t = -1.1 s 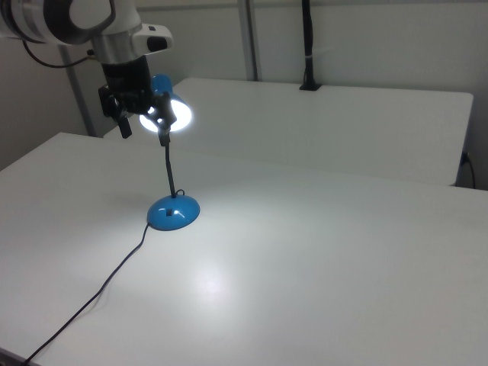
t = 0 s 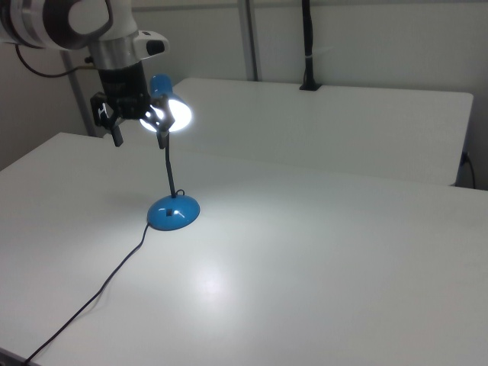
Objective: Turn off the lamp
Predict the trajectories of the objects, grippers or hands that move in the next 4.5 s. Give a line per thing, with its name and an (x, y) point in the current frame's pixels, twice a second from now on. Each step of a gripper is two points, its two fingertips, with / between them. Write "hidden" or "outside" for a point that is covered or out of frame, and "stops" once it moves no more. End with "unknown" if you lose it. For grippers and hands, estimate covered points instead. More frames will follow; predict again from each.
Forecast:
gripper: (163, 147)/(123, 145) (168, 165)/(130, 167) (167, 180)/(164, 180) (165, 201)/(164, 201) (159, 209)/(159, 209) (165, 211)/(165, 211) (169, 213)/(169, 213) (169, 216)/(168, 216) (154, 225)/(154, 225) (145, 201)/(124, 199)

